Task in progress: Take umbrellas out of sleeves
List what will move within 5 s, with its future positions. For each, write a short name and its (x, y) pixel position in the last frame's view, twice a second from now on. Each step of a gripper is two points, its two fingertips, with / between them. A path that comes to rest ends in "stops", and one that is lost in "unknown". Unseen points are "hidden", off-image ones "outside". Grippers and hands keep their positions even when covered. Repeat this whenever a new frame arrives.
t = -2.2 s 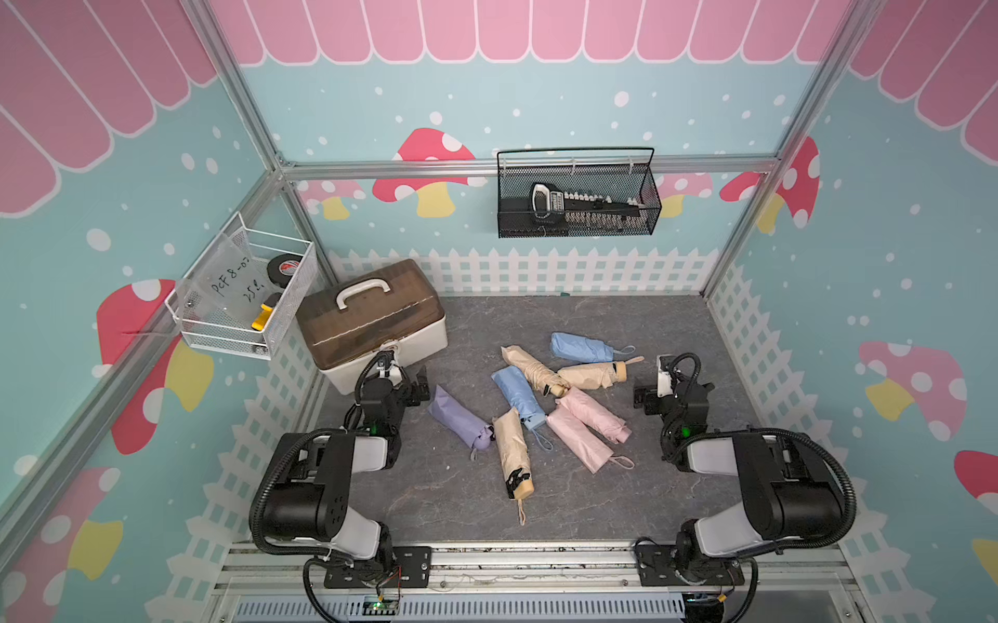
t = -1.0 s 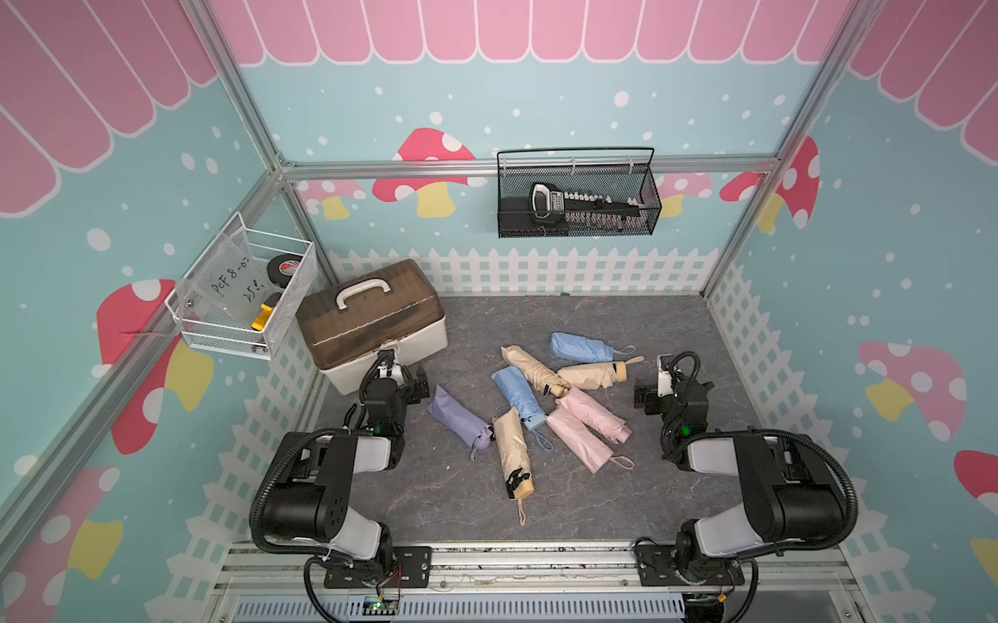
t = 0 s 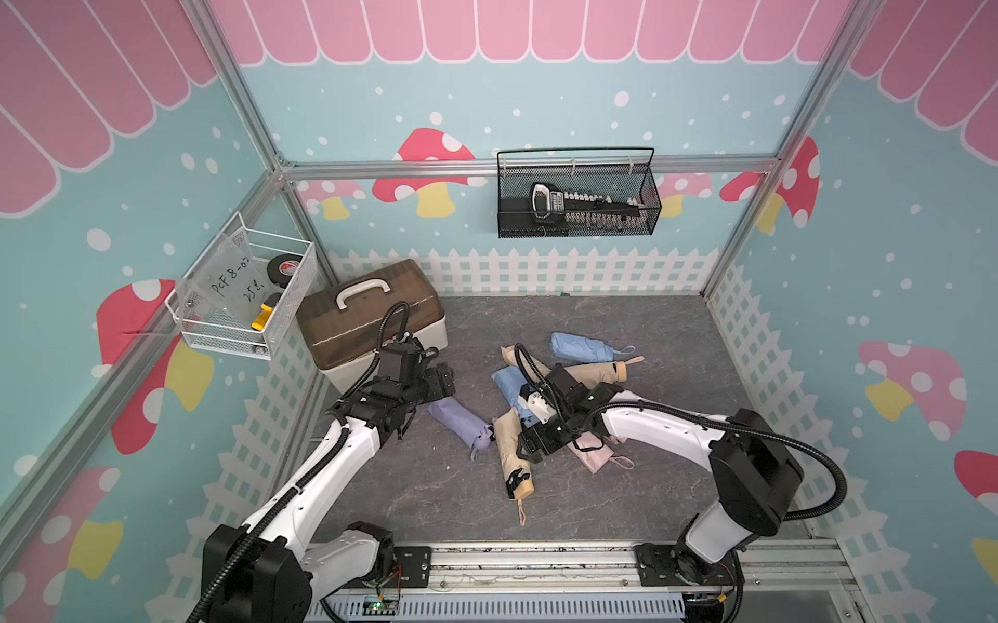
beige folded umbrella: (513, 453) (513, 453) (513, 453) (512, 454) (518, 435) (521, 397) (513, 379) (513, 364) (513, 349) stops
beige umbrella sleeve: (511, 444) (511, 444) (510, 442) (507, 445) (512, 426) (516, 387) (506, 370) (505, 356) (504, 342) stops
robot's left gripper: (416, 382)/(452, 372) (414, 389)/(450, 379) (412, 393)/(448, 383) (408, 404)/(444, 394) (411, 405)/(447, 395) (474, 353)/(498, 340) (491, 355)/(508, 345) (501, 352)/(504, 350) (494, 329)/(496, 324) (488, 324)/(489, 318) (487, 327)/(488, 321)
robot's right gripper: (519, 455)/(547, 438) (503, 467)/(530, 448) (501, 465)/(530, 443) (501, 473)/(528, 454) (518, 462)/(530, 455) (511, 397)/(519, 394) (501, 391)/(508, 389) (500, 389)/(513, 386) (545, 349)/(562, 354) (548, 355)/(560, 362) (536, 349)/(543, 355)

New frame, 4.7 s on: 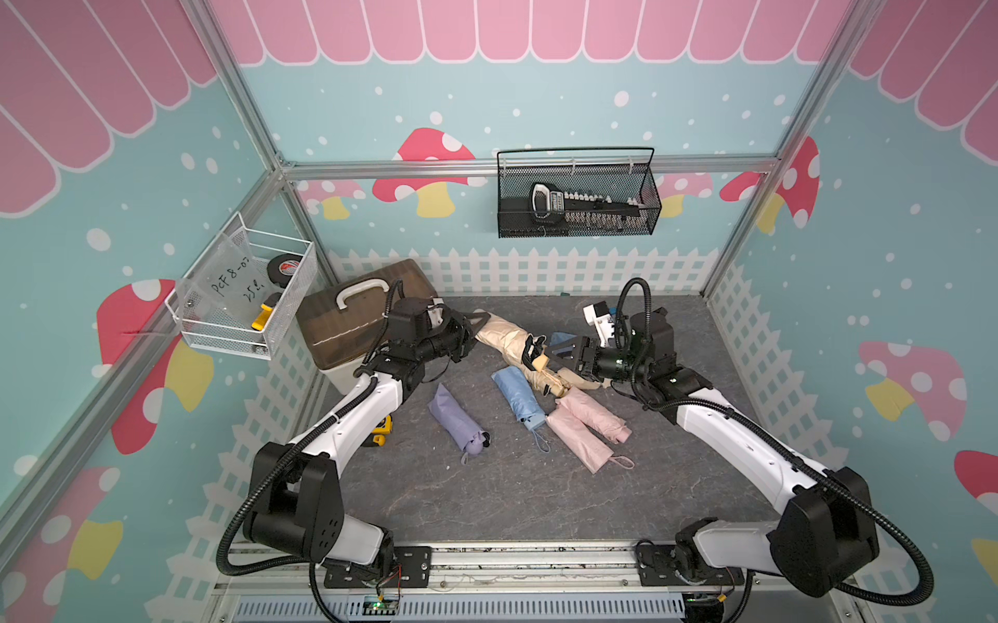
beige folded umbrella: (513, 343) (513, 343) (511, 338) (515, 340) (519, 343) (521, 344) (521, 343) (521, 345) (530, 347) (550, 337) (582, 320)
beige umbrella sleeve: (504, 338) (504, 336) (504, 333) (507, 336) (510, 338) (511, 339) (511, 339) (510, 341) (500, 339) (480, 346) (491, 356)
robot's left gripper: (487, 324)/(488, 318) (487, 325)/(488, 319) (487, 321)/(488, 315) (484, 334)/(488, 309) (467, 329)/(476, 308) (476, 337)/(485, 320) (478, 341)/(484, 331) (480, 337)/(481, 336) (460, 334)/(460, 333) (446, 333)/(447, 332) (451, 326)/(451, 325)
robot's right gripper: (545, 351)/(555, 358) (535, 346)/(541, 353) (532, 346)/(536, 351) (535, 347)/(537, 350) (553, 346)/(554, 350) (553, 349)/(554, 353) (552, 348)/(553, 352) (552, 348)/(552, 353) (552, 353)/(553, 357) (579, 346)/(580, 350) (595, 328)/(596, 332)

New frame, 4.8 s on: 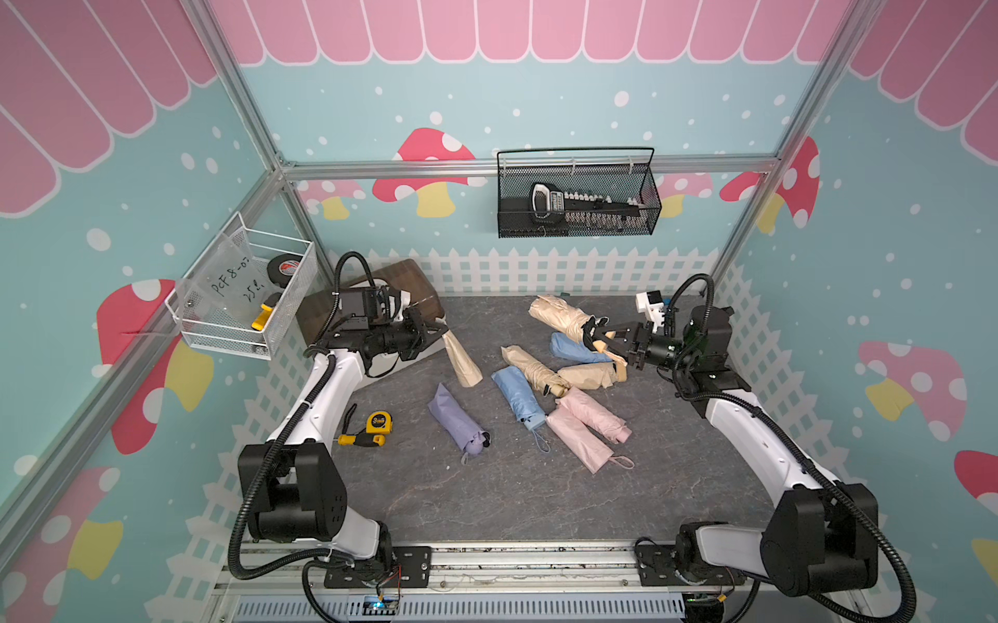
beige folded umbrella: (569, 322) (602, 316) (646, 325) (671, 357) (674, 382) (671, 393) (663, 396) (663, 383) (663, 372) stops
beige umbrella sleeve: (462, 358) (535, 353) (613, 360) (655, 384) (661, 403) (656, 410) (657, 406) (662, 391) (667, 377) (672, 371) (672, 371)
robot's left gripper: (446, 330)/(447, 329) (497, 319)/(498, 318) (610, 324)/(611, 323) (637, 362)/(637, 361) (641, 380)/(645, 376) (625, 386)/(644, 372) (620, 377)/(639, 363) (592, 366)/(614, 354) (533, 396)/(558, 388) (503, 396)/(528, 387) (489, 391)/(514, 380)
robot's right gripper: (596, 331)/(596, 335) (596, 327)/(596, 331) (664, 335)/(668, 340) (681, 367)/(687, 373) (677, 392)/(683, 398) (674, 400)/(680, 407) (667, 410)/(672, 417) (663, 398)/(668, 405) (656, 386)/(661, 392) (654, 396)/(665, 407) (651, 366)/(679, 380)

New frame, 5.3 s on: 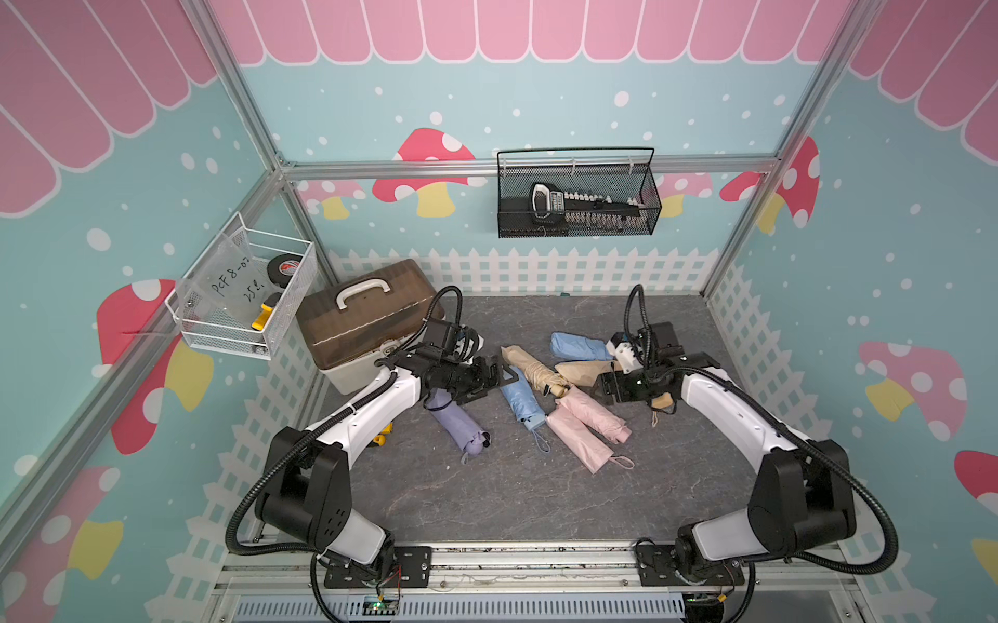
pink umbrella in sleeve: (594, 416) (595, 415) (596, 414) (589, 406) (569, 384) (534, 371) (513, 378) (506, 381) (498, 371) (501, 344) (501, 330)
robot's left gripper: (488, 393)/(516, 379) (480, 401)/(508, 386) (477, 399)/(504, 384) (472, 401)/(498, 385) (475, 387)/(499, 374) (480, 360)/(504, 348) (481, 363)/(503, 351) (491, 359)/(495, 356) (480, 354)/(484, 349) (484, 325)/(485, 321) (483, 313)/(482, 312)
robot's right gripper: (593, 394)/(620, 390) (589, 427)/(614, 414) (593, 425)/(611, 414) (595, 422)/(607, 415) (573, 401)/(583, 398) (528, 383)/(537, 378) (508, 391)/(516, 384) (504, 392)/(512, 385) (507, 365)/(526, 356) (546, 332)/(557, 357) (542, 318)/(543, 343)

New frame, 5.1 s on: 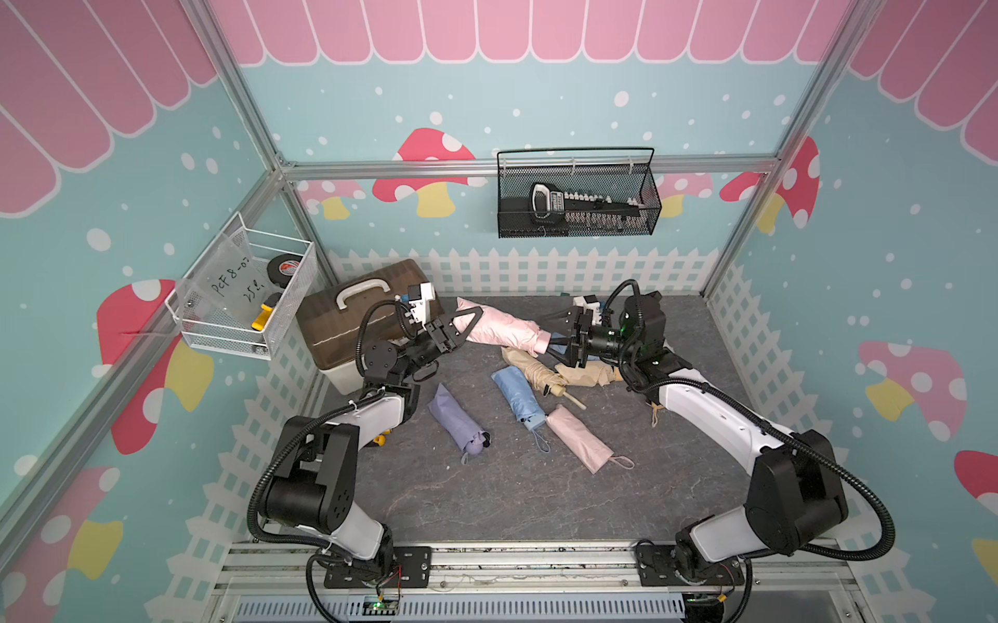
pink umbrella in sleeve: (501, 327) (501, 327) (501, 327) (497, 326) (502, 337) (509, 353) (511, 361) stops
robot's left gripper: (482, 313)/(482, 312) (482, 313)/(481, 311) (482, 313)/(481, 312) (480, 311)/(479, 310) (480, 326)/(484, 313) (458, 352)/(477, 335) (464, 368)/(478, 355) (473, 361)/(477, 356) (474, 359)/(474, 359) (467, 360)/(468, 359) (466, 359)/(476, 349)
robot's right gripper: (537, 320)/(538, 341) (537, 323)/(537, 342) (532, 332)/(531, 347) (528, 331)/(527, 339) (537, 335)/(537, 341) (538, 352)/(540, 356) stops

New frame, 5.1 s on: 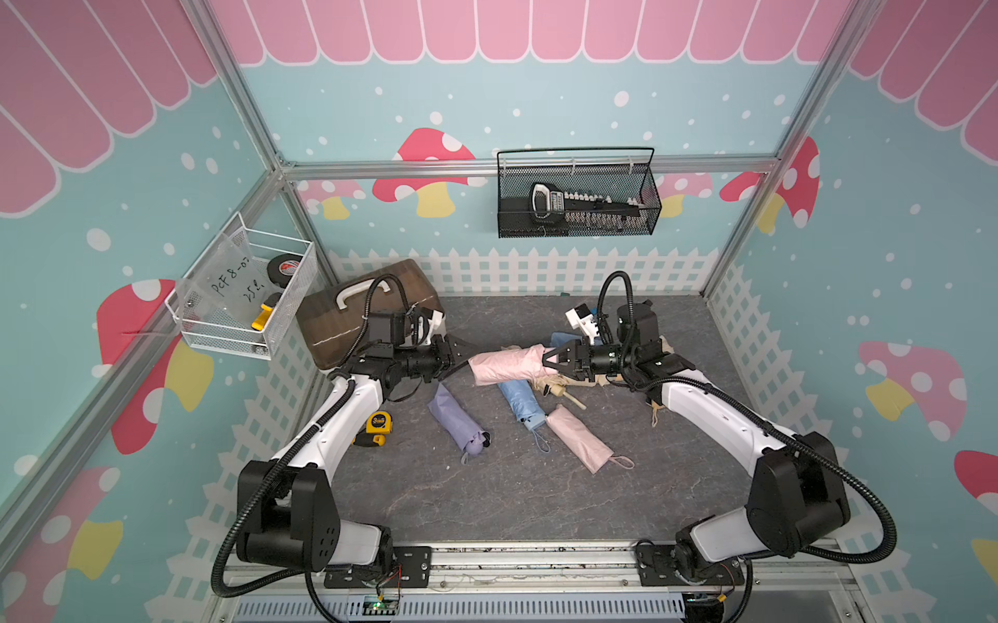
pink umbrella in sleeve: (511, 364) (510, 364) (509, 363) (510, 359) (513, 353) (509, 352) (505, 351) (502, 343) (501, 334) (497, 326) (496, 327)
robot's left gripper: (469, 360)/(479, 350) (479, 359)/(479, 358) (468, 357)/(468, 356) (452, 357)/(461, 348) (464, 359)/(478, 347) (474, 351)/(479, 347) (468, 349)/(469, 348) (460, 341)/(461, 340) (448, 340)/(460, 329) (452, 340)/(463, 332) (462, 339)/(469, 333)
robot's right gripper: (540, 360)/(542, 363) (539, 358)/(541, 361) (538, 357)/(541, 360) (543, 352)/(545, 356) (541, 347)/(542, 351) (536, 344)/(538, 349) (533, 343)/(535, 348) (531, 336)/(533, 341) (532, 328)/(534, 333) (532, 319)/(533, 326) (531, 318)/(532, 325)

